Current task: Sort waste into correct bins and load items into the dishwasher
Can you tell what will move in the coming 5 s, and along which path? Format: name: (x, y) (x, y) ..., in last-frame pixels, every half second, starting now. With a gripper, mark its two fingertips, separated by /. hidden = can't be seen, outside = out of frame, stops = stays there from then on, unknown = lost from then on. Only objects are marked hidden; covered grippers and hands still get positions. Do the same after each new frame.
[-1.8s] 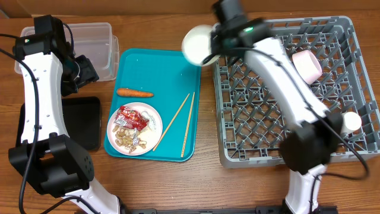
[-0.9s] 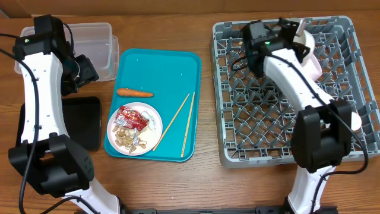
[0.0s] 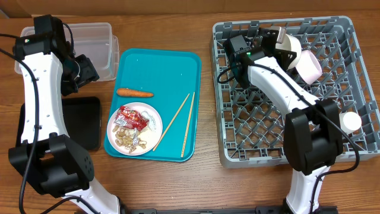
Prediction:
white bowl: (289, 51) (285, 53) (291, 54) (286, 56) (273, 59) (261, 68) stops
robot's left gripper: (79, 90)/(96, 80) (79, 90)/(96, 80) (79, 89)/(96, 79) (79, 89)/(96, 79) (79, 89)/(96, 79) (79, 89)/(96, 79) (78, 89)/(96, 79) (101, 84)/(121, 76) (120, 93)/(145, 77) (120, 98)/(141, 78) (121, 100)/(140, 83)
robot's right gripper: (295, 57)/(295, 57) (290, 63)/(291, 63) (298, 59)/(298, 59) (290, 61)/(290, 61) (272, 67)/(276, 67) (253, 77)/(274, 75) (259, 60)/(294, 65) (243, 72)/(273, 74) (240, 76)/(270, 77) stops

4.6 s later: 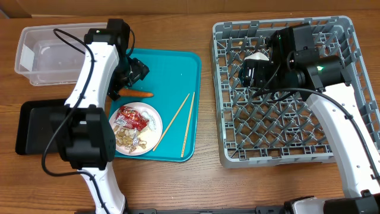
orange carrot: (135, 93) (134, 93) (133, 93) (132, 93) (125, 91) (109, 92) (80, 105) (68, 116) (67, 120) stops
robot's left gripper: (120, 99)/(141, 80) (121, 101)/(140, 84) (125, 98)/(139, 87) (129, 94)/(134, 90) (122, 79)/(125, 77) (113, 91)/(117, 90) (73, 98)/(76, 96) (60, 122)/(62, 119) (57, 121)/(63, 114) (60, 128)/(71, 115) (95, 101)/(112, 91)

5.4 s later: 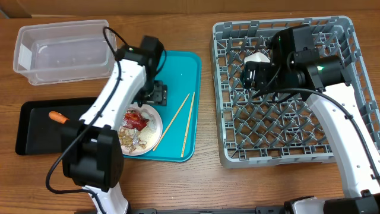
red foil wrapper: (131, 120) (131, 121) (128, 114) (112, 85) (97, 57) (85, 48) hidden (88, 64) stops
crumpled white tissue: (149, 120) (149, 120) (149, 120) (149, 120) (149, 120) (149, 120) (149, 120) (150, 121) (153, 122) (152, 122) (109, 73)
robot's left gripper: (133, 103)/(158, 103) (135, 117)/(151, 117) (144, 121)/(144, 121) (139, 111)/(139, 111) (100, 49)/(100, 49) (74, 44)/(90, 36) (127, 90)/(144, 84) (142, 114)/(158, 109) (145, 118)/(156, 114) (150, 116)/(150, 115) (107, 48)/(108, 48)

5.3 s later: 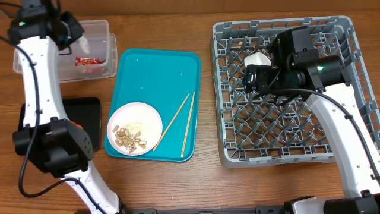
wooden chopstick: (188, 125) (188, 125) (188, 125) (188, 125) (188, 125) (189, 123) (191, 121) (206, 109) (231, 93) (233, 95) (229, 100)
robot's left gripper: (69, 37)/(76, 31) (78, 60)/(89, 52) (122, 77)/(135, 73) (103, 85)/(120, 80) stops
robot's right gripper: (244, 84)/(275, 86) (244, 83)/(274, 85) (236, 87)/(266, 88) (184, 108)/(210, 106) (179, 122)/(194, 122) (184, 127)/(191, 127) (189, 124)/(190, 124) (191, 105)/(192, 105) (235, 84)/(235, 84) (233, 94)/(234, 94) (229, 97)/(234, 97)

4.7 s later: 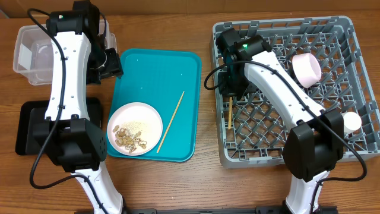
wooden chopstick: (231, 97) (228, 102) (225, 106) stops
wooden chopstick: (170, 122) (170, 122) (170, 122) (172, 122) (178, 121) (204, 104) (235, 85) (232, 101) (224, 104) stops
robot's left gripper: (103, 83)/(121, 78) (103, 83)/(121, 78) (103, 83)/(121, 77) (102, 83)/(121, 77) (102, 83)/(121, 77) (102, 83)/(121, 76) (113, 77)/(133, 71) (121, 75)/(141, 71) (121, 75)/(142, 70) (150, 56)/(162, 54) (177, 67)/(177, 67)
robot's right gripper: (231, 95)/(234, 95) (216, 93)/(223, 93) (173, 111)/(187, 111) (172, 112)/(183, 113) (180, 115)/(181, 115) (190, 89)/(190, 89) (242, 72)/(242, 72) (229, 88)/(229, 88) (226, 92)/(230, 91) (246, 76)/(247, 76) (257, 77)/(258, 77)

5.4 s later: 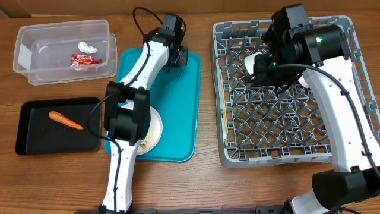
teal tray: (154, 105) (156, 100) (158, 93) stops
pale pink plate with food scraps: (135, 129) (140, 125) (146, 120) stops
robot's left gripper: (178, 60)/(178, 60) (172, 52)/(172, 52) (159, 38)/(162, 38) (155, 52)/(158, 52) (171, 65)/(176, 65) (184, 86)/(189, 86) (186, 103)/(187, 103) (211, 122)/(212, 122) (212, 124)/(212, 124) (212, 126)/(212, 126) (210, 128)/(210, 128)
robot's right gripper: (259, 81)/(260, 81) (259, 83)/(260, 83) (260, 85)/(261, 85) (260, 85)/(261, 85) (260, 86)/(261, 86) (267, 90)/(267, 90) (305, 87)/(306, 88) stops

